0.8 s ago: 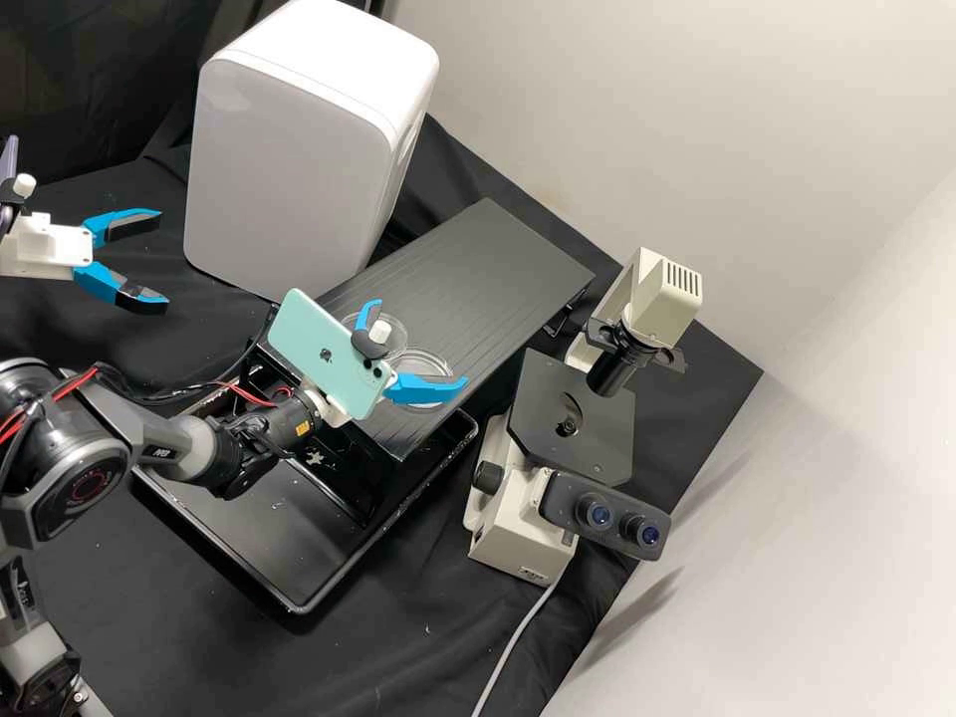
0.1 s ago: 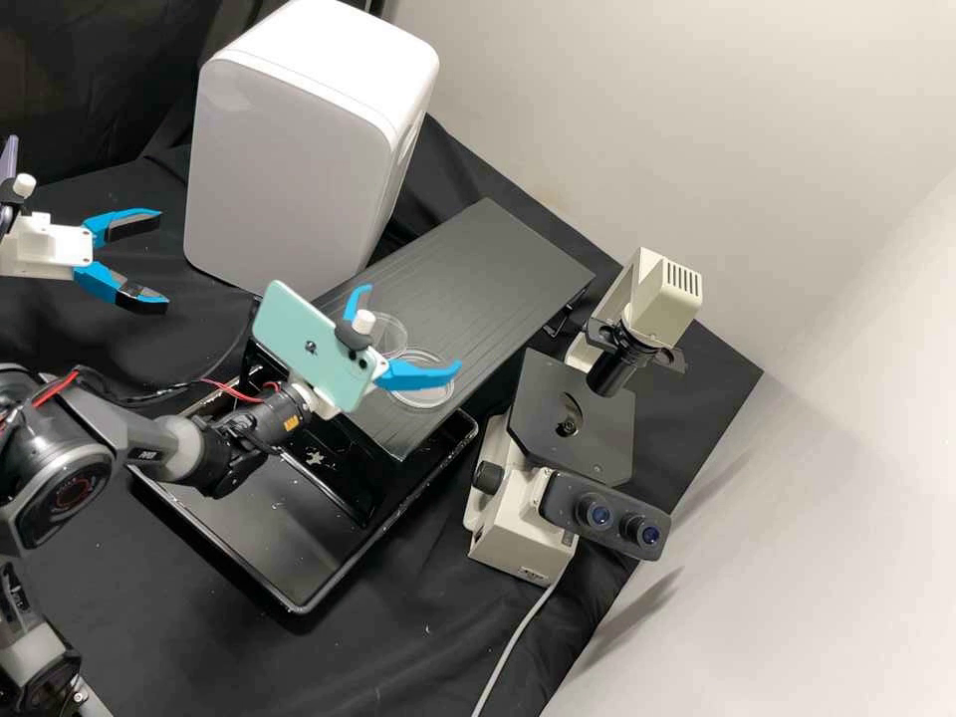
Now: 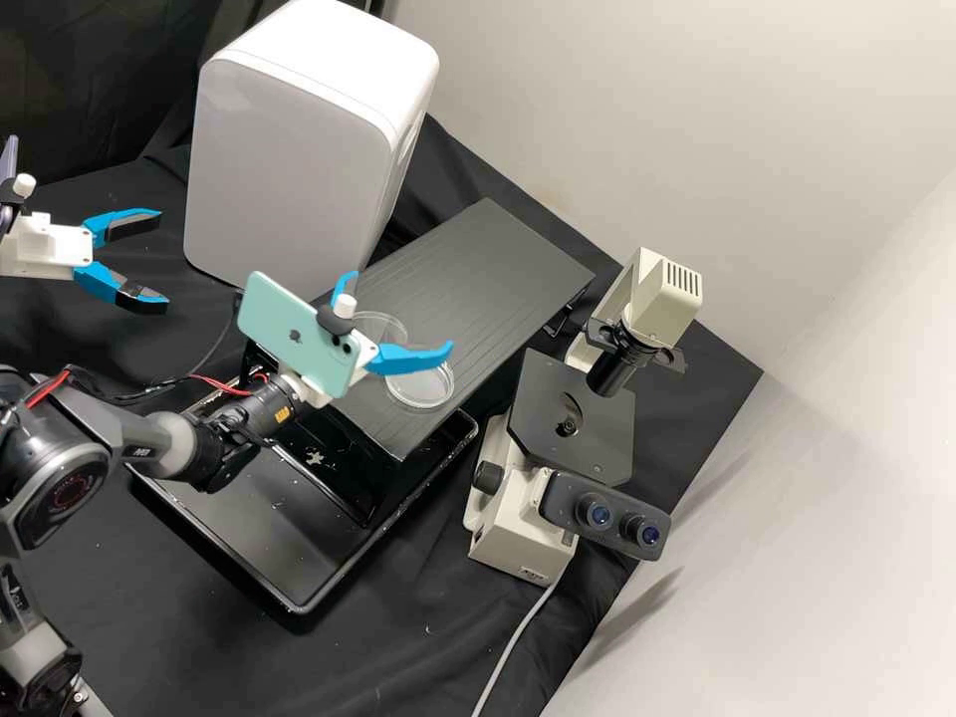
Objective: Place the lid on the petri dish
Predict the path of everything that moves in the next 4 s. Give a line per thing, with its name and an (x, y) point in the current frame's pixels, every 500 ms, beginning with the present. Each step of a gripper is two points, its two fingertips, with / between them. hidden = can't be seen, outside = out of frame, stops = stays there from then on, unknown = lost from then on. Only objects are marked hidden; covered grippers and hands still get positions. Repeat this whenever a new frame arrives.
clear petri dish lid with yellow tape: (372, 336) (372, 336) (372, 336) (372, 336) (372, 336) (378, 337) (386, 339) (390, 342) (402, 352)
robot's right gripper: (447, 353)/(342, 275) (412, 362)/(307, 302) (414, 365)/(311, 304) (414, 349)/(351, 310) (417, 351)/(354, 312) (420, 354)/(357, 314) (439, 364)/(378, 316) (439, 391)/(380, 341) (445, 395)/(387, 344)

